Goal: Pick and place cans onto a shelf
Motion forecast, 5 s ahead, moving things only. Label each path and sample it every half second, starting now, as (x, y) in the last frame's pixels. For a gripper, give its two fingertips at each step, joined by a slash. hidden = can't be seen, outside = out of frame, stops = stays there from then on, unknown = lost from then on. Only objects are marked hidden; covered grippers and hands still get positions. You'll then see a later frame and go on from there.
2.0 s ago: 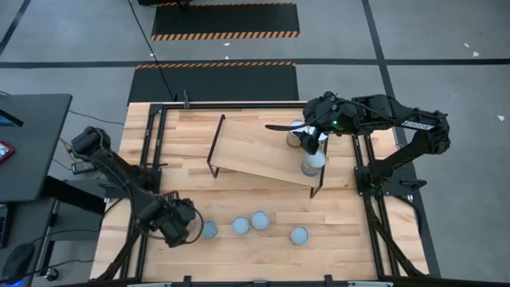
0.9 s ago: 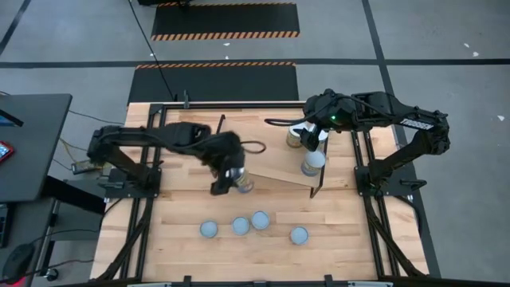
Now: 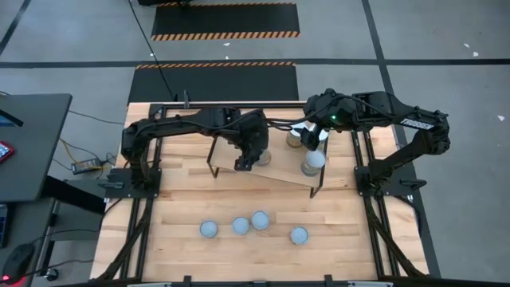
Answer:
tall can with yellow label: (262, 154) (265, 155) (267, 156) (267, 155) (268, 154) (282, 153) (289, 152) stops
robot's left gripper: (259, 143)/(257, 160) (262, 146)/(259, 163) (263, 143)/(260, 163) (263, 138)/(260, 160) (255, 129)/(254, 151) (270, 127)/(271, 148) (274, 126)/(277, 147) (259, 125)/(262, 147) (256, 144)/(256, 162) (236, 172)/(236, 184) (216, 212)/(213, 224)
robot's right gripper: (294, 129)/(305, 109) (294, 128)/(305, 108) (294, 128)/(305, 108) (294, 128)/(305, 108) (293, 126)/(304, 106) (292, 126)/(304, 106) (293, 126)/(305, 106) (299, 133)/(310, 113) (299, 139)/(310, 118) (299, 139)/(311, 119) (290, 155)/(299, 134)

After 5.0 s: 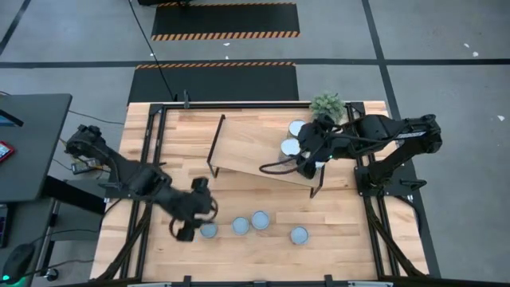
robot's left gripper: (216, 212)/(213, 224) (215, 235)/(215, 254) (215, 230)/(217, 246) (208, 228)/(209, 237) (197, 216)/(197, 224) (194, 208)/(195, 214) (195, 208)/(196, 214) (195, 209)/(196, 215) (196, 207)/(197, 214) (199, 199)/(202, 210) (198, 204)/(200, 214)
robot's right gripper: (290, 155)/(299, 134) (288, 175)/(294, 152) (264, 216)/(265, 190) (251, 232)/(250, 209) (248, 229)/(247, 204) (253, 234)/(250, 210) (258, 232)/(257, 209) (260, 229)/(258, 212) (259, 225)/(257, 209) (252, 206)/(251, 189) (251, 170)/(252, 154)

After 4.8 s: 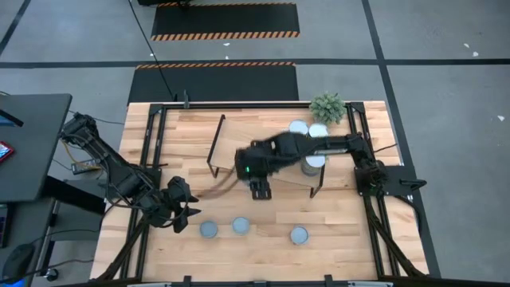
short silver can: hidden hidden (264, 121) (266, 122) (267, 124) (269, 127) (271, 128) stops
robot's left gripper: (199, 202)/(201, 212) (197, 204)/(199, 213) (199, 186)/(200, 196) (201, 165)/(206, 174) (209, 166)/(212, 173) (208, 166)/(211, 173) (208, 166)/(211, 173) (208, 168)/(211, 175) stops
robot's right gripper: (251, 184)/(251, 167) (251, 150)/(253, 135) (258, 126)/(263, 113) (264, 127)/(266, 113) (262, 130)/(265, 116) (268, 132)/(271, 118) (268, 133)/(270, 119) (270, 139)/(272, 125) (271, 141)/(274, 124) (269, 140)/(273, 122) (268, 135)/(271, 117)

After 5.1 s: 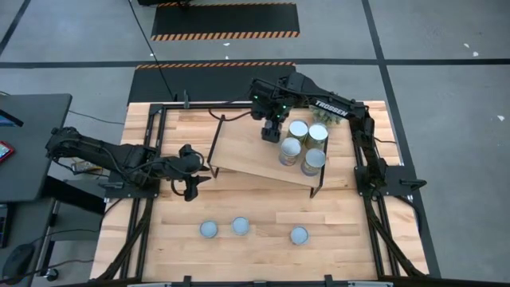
robot's right gripper: (266, 136)/(269, 118) (257, 136)/(261, 118) (265, 140)/(268, 123) (257, 137)/(261, 119) (259, 141)/(262, 122) (267, 149)/(263, 130) (272, 150)/(268, 130) (263, 155)/(261, 135) (270, 188)/(267, 168) (278, 208)/(280, 187) (303, 195)/(305, 174)

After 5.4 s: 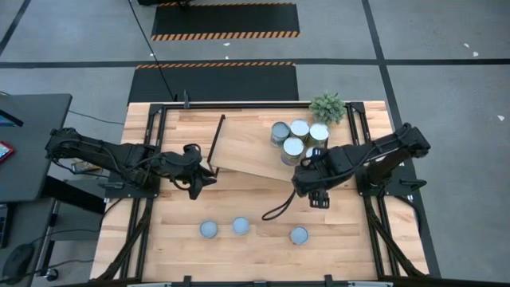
robot's left gripper: (215, 175)/(217, 181) (215, 175)/(217, 181) (215, 176)/(217, 182) (216, 177)/(217, 183) (216, 177)/(218, 183) (216, 177)/(218, 183) (215, 181)/(216, 188) (216, 181)/(216, 187) (216, 180)/(216, 187) (215, 184)/(215, 192) (212, 195)/(208, 208)
robot's right gripper: (312, 191)/(313, 171) (306, 181)/(310, 162) (295, 181)/(300, 162) (287, 176)/(292, 157) (272, 178)/(279, 159) (265, 159)/(271, 140) (271, 154)/(278, 136) (259, 136)/(268, 118) (259, 130)/(268, 114) (258, 133)/(266, 116) (252, 169)/(254, 149)

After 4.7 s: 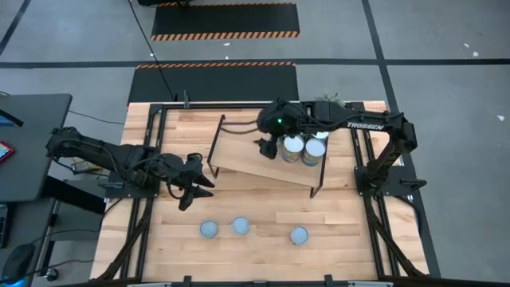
short silver can: (299, 235) (299, 235) (299, 235) (299, 235) (299, 235) (299, 235) (299, 235) hidden hidden hidden (253, 213)
robot's left gripper: (214, 187)/(213, 195) (208, 207)/(203, 220) (203, 230)/(198, 243) (192, 238)/(188, 254) (196, 233)/(196, 249) (198, 237)/(200, 251) (209, 235)/(209, 248) (210, 233)/(211, 246) (211, 233)/(212, 247) (211, 233)/(212, 247) (213, 229)/(214, 242)
robot's right gripper: (254, 141)/(260, 123) (253, 187)/(254, 165) (255, 222)/(253, 200) (263, 238)/(259, 216) (263, 235)/(261, 214) (245, 240)/(243, 216) (276, 248)/(271, 225) (299, 250)/(291, 229) (302, 246)/(294, 226) (291, 242)/(286, 227) (266, 224)/(263, 207)

